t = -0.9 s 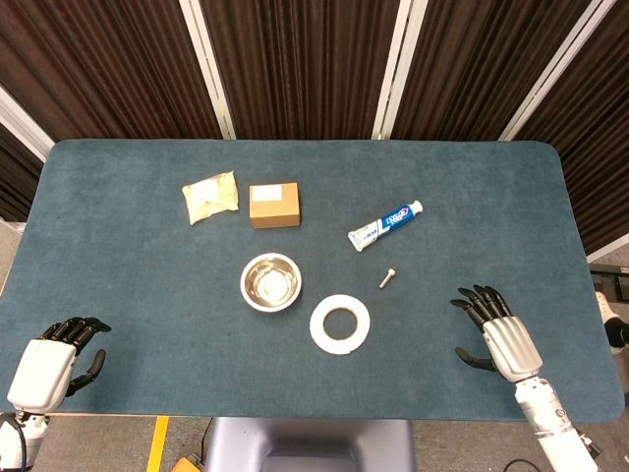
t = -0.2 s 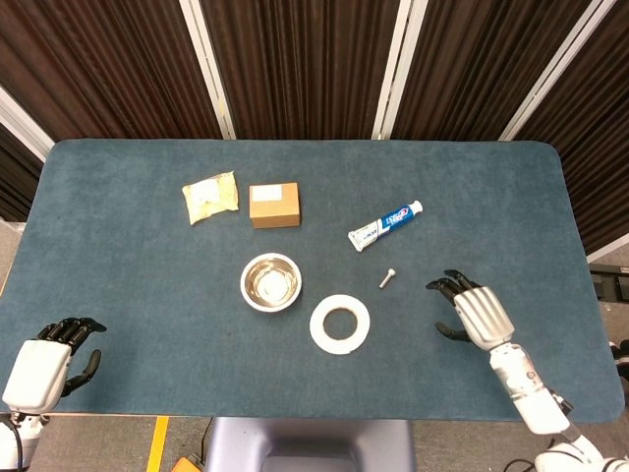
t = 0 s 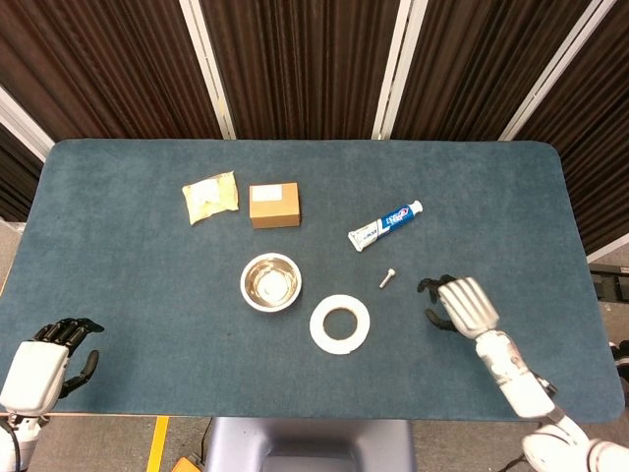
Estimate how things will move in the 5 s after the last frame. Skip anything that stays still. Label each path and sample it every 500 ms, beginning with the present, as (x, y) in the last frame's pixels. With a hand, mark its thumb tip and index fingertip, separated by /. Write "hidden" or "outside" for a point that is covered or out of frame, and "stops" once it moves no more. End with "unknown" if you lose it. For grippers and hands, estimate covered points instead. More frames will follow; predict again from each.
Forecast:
small silver bolt: (387, 278) (387, 278) (387, 278) (387, 278) (387, 278) (387, 278) hidden hidden (384, 287) (379, 292) (376, 292)
left robot hand: (95, 352)/(103, 329) (88, 349)/(95, 327) (85, 348)/(93, 326) (84, 347)/(91, 326) (83, 347)/(89, 325) (82, 347)/(88, 324) (81, 346)/(88, 324) (81, 346)/(87, 324) (83, 347)/(90, 325) stops
right robot hand: (428, 312)/(419, 290) (399, 291)/(392, 282) (394, 288)/(388, 279) (390, 287)/(385, 280) (387, 286)/(382, 280) (386, 284)/(381, 279) (386, 283)/(381, 279) (386, 283)/(381, 278) (384, 291)/(381, 283) (377, 297)/(377, 288) (375, 297)/(374, 288)

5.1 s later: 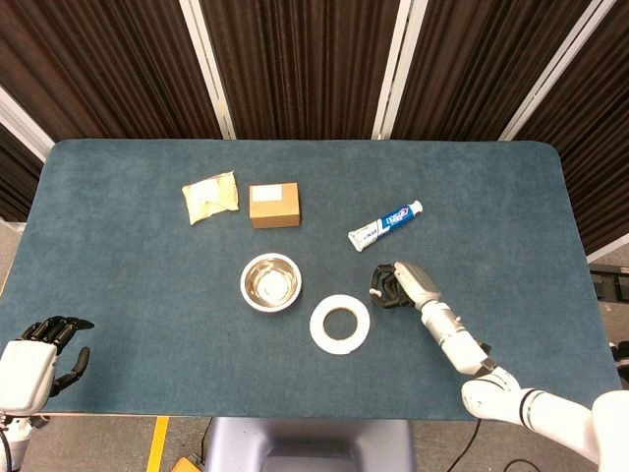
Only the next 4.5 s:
small silver bolt: (375, 292) (378, 294) (376, 293) (375, 295) (377, 297) (382, 299) (390, 300) stops
right robot hand: (374, 297)/(374, 288) (376, 298)/(376, 290) (374, 297)/(374, 289) (374, 299)/(373, 291) (376, 301)/(375, 293) (380, 303)/(379, 295) (389, 304)/(388, 296) (391, 305)/(390, 296) (398, 305)/(391, 275) (429, 317)/(423, 263)

